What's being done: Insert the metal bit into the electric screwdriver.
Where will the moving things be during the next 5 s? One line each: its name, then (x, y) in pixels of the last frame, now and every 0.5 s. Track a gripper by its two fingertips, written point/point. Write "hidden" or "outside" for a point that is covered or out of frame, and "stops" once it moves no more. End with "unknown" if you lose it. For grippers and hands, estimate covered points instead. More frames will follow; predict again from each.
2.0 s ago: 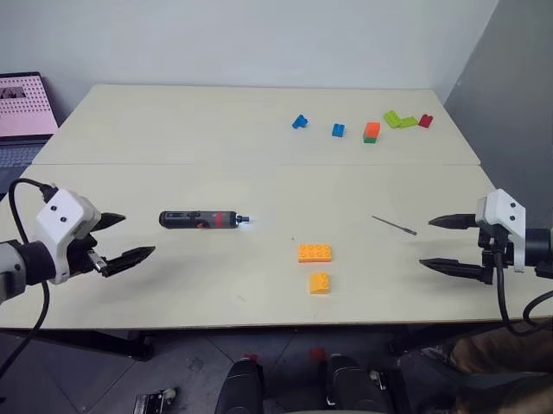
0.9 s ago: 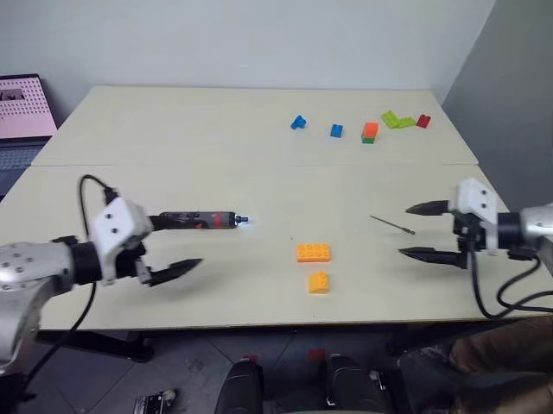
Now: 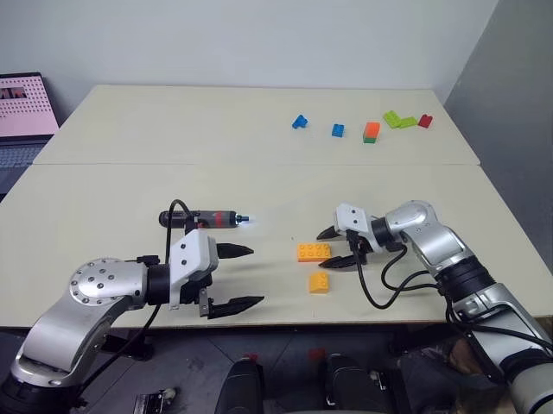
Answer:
long orange toy brick: (314, 253) (330, 218) (392, 205) (430, 206) (461, 209) stops
small orange toy brick: (319, 283) (319, 283) (319, 283) (319, 283) (319, 283) (319, 283) (322, 283) (434, 234) (478, 235) (473, 238) (473, 238)
left gripper: (254, 251)/(264, 298) (271, 235)/(283, 283) (272, 231)/(281, 278) (262, 236)/(270, 281) (253, 260)/(255, 308) (261, 270)/(263, 322) (265, 263)/(269, 314) (297, 226)/(305, 276) (312, 212)/(321, 259) (294, 207)/(306, 249) (268, 207)/(278, 244)
right gripper: (316, 238)/(318, 265) (336, 212)/(333, 228) (395, 195)/(381, 213) (429, 189)/(407, 209) (370, 224)/(362, 259) (316, 265)/(317, 300) (317, 273)/(318, 292) (436, 224)/(424, 233) (476, 226)/(467, 232) (489, 223)/(461, 230) (445, 230)/(422, 249)

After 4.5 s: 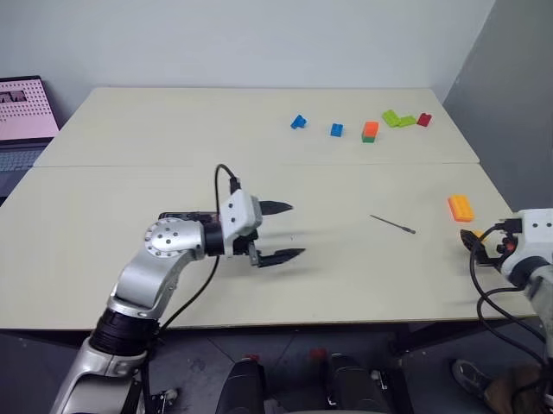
black electric screwdriver: (202, 220) (202, 220) (202, 220) (202, 220) (203, 219) (219, 213) (281, 191) (292, 194) (304, 197) (307, 199) (309, 199)
left gripper: (294, 207)/(306, 249) (268, 207)/(278, 244) (241, 208)/(250, 239) (220, 208)/(228, 235) (228, 211)/(233, 231) (247, 204)/(251, 219) (302, 166)/(310, 182) (304, 167)/(316, 180) (306, 168)/(321, 178) (307, 170)/(323, 180) (310, 171)/(325, 180)
right gripper: (489, 223)/(461, 230) (445, 230)/(422, 249) (401, 236)/(384, 267) (366, 241)/(353, 283) (366, 244)/(352, 287) (369, 244)/(355, 287) (376, 225)/(362, 268) (378, 200)/(362, 242) (379, 176)/(361, 216) (401, 178)/(383, 207) (401, 207)/(388, 227)

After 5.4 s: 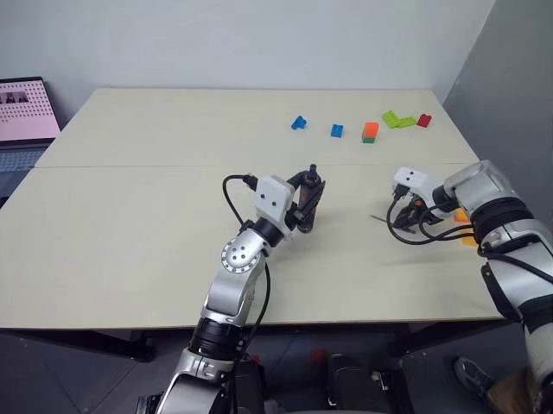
black electric screwdriver: (308, 200) (308, 202) (297, 199) (297, 199) (297, 198) (292, 197) (286, 195) (285, 195) (290, 199) (301, 213) (305, 233)
thin metal bit: (395, 225) (388, 218) (347, 138) (327, 126) (306, 114) (297, 115) (292, 112) (292, 111) (303, 107) (313, 112) (316, 136)
left gripper: (310, 172)/(326, 181) (309, 173)/(325, 184) (295, 170)/(312, 179) (294, 169)/(312, 179) (294, 169)/(311, 179) (288, 167)/(306, 177) (282, 166)/(300, 176) (281, 165)/(299, 176) (290, 170)/(307, 180) (305, 181)/(321, 196) (311, 201)/(325, 218)
right gripper: (398, 220)/(393, 227) (391, 215)/(387, 220) (347, 141)/(346, 145) (326, 129)/(324, 133) (305, 116)/(302, 121) (297, 117)/(295, 122) (292, 115)/(289, 119) (292, 114)/(289, 118) (302, 111)/(299, 115) (311, 118)/(308, 123) (313, 141)/(311, 147)

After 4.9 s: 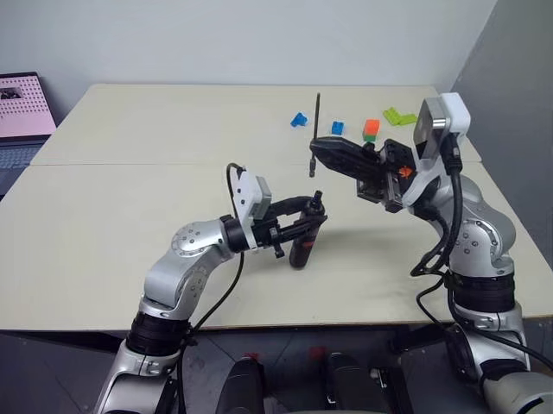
black electric screwdriver: (307, 232) (298, 237) (296, 239) (295, 240) (294, 240) (293, 241) (293, 241) (293, 241) (294, 242) (295, 241) (265, 213)
thin metal bit: (315, 135) (318, 140) (306, 155) (296, 166) (295, 172) (293, 177) (293, 180) (293, 188) (297, 194) (298, 192) (293, 179)
left gripper: (313, 199)/(327, 216) (302, 206)/(316, 224) (299, 209)/(314, 227) (296, 210)/(311, 229) (294, 211)/(310, 231) (293, 212)/(308, 232) (292, 213)/(308, 233) (292, 213)/(307, 233) (294, 215)/(309, 234) (294, 213)/(310, 233) (277, 191)/(287, 210)
right gripper: (313, 141)/(310, 147) (315, 144)/(313, 150) (304, 158)/(302, 164) (295, 169)/(292, 175) (293, 175)/(291, 180) (292, 181)/(290, 186) (292, 183)/(290, 188) (292, 190)/(290, 195) (295, 198)/(294, 204) (303, 193)/(305, 216) (344, 178)/(338, 218)

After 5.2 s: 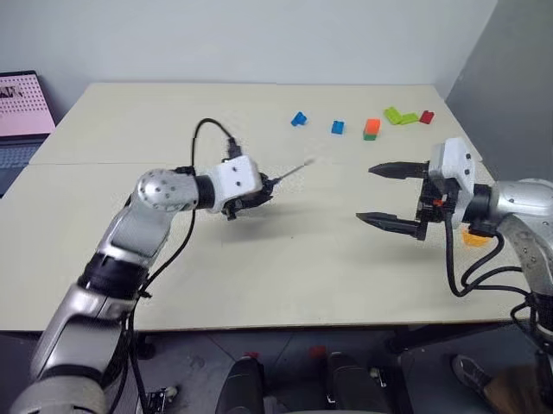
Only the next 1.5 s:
black electric screwdriver: (245, 195) (251, 201) (257, 208) (259, 210)
thin metal bit: (290, 173) (301, 194) (313, 215) (317, 223)
left gripper: (265, 178)/(272, 196) (255, 172)/(264, 196) (244, 166)/(256, 196) (219, 181)/(232, 211)
right gripper: (368, 171)/(355, 215) (377, 187)/(366, 231) (386, 202)/(377, 247) (391, 205)/(383, 250)

